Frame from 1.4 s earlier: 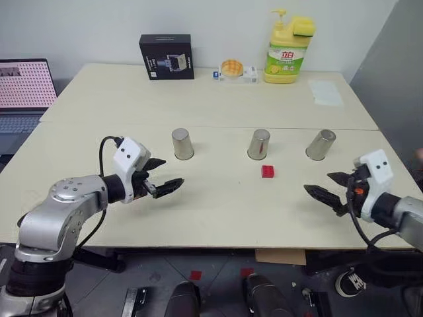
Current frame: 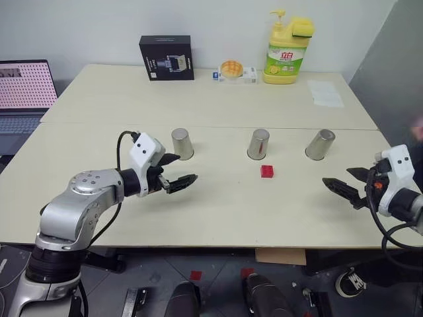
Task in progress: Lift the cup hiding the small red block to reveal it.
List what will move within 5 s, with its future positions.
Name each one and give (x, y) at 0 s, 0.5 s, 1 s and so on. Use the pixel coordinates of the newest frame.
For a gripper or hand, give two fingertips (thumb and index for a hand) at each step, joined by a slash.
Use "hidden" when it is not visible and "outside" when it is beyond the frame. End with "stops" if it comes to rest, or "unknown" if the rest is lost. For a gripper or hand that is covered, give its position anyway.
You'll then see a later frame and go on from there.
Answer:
small red block: (267, 172) (267, 172) hidden hidden hidden hidden hidden hidden hidden (316, 160) (316, 160)
steel cup: (258, 145) (258, 145) (269, 163) (283, 140) (309, 144) (318, 154) (321, 156) (321, 157) (321, 155) (340, 144) (347, 166)
steel cup: (321, 145) (321, 145) (321, 145) (284, 151) (263, 151) (260, 149) stops
left gripper: (180, 157)/(198, 176) (180, 157)/(197, 177) (179, 150)/(196, 170) (177, 152)/(195, 171) (177, 154)/(194, 174) (178, 156)/(194, 176) (232, 163)/(240, 193) (252, 158)/(262, 187) (260, 156)/(271, 184) stops
right gripper: (346, 170)/(323, 179) (340, 175)/(316, 185) (339, 179)/(316, 188) (339, 181)/(316, 190) (341, 182)/(317, 191) (342, 184)/(318, 194) (344, 176)/(318, 183) (337, 159)/(314, 165) (332, 150)/(310, 154) (350, 141)/(327, 145) (355, 160)/(332, 163)
hand on the left: (418, 138)/(412, 130) (292, 146)/(275, 142) (280, 169)/(256, 167) (294, 144)/(272, 142) (320, 147)/(296, 145) (330, 154)/(304, 146) outside outside outside outside outside
hand on the right: outside outside (352, 147)/(335, 159) (297, 150)/(280, 160) (294, 152)/(276, 161) (329, 156)/(312, 169) outside outside outside outside outside

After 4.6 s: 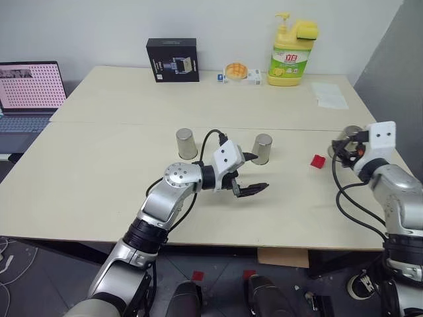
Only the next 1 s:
steel cup: (345, 142) (348, 172) (346, 174)
left gripper: (258, 157)/(269, 184) (258, 158)/(268, 186) (243, 156)/(253, 184)
right gripper: (355, 139)/(332, 143) (355, 166)/(332, 168) (366, 188)/(338, 197)

